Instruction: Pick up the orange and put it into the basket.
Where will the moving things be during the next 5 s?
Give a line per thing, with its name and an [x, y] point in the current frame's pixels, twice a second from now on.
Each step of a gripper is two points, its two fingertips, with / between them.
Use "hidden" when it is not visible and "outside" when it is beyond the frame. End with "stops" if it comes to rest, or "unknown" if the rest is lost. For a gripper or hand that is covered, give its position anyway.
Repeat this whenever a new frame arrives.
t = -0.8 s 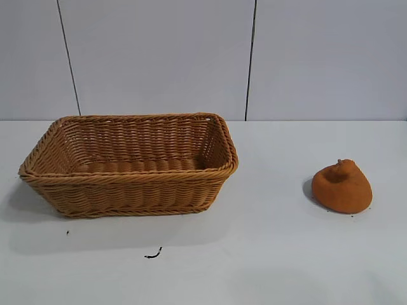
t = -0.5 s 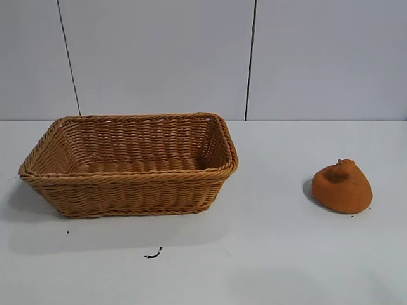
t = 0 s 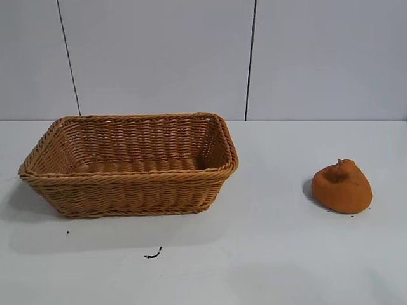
orange plush fruit: [342, 187] [342, 187] [342, 187] [342, 187] [344, 180] [321, 95] [232, 76] [164, 127] [156, 162] stops
black robot gripper: outside outside [357, 94]/[402, 101] [324, 170]/[382, 175] [344, 187]/[367, 177] [320, 102]/[343, 89] [232, 85]/[254, 72] [164, 136]/[184, 123] [131, 143]/[182, 136] [177, 101]/[232, 95] [275, 83]/[330, 83]

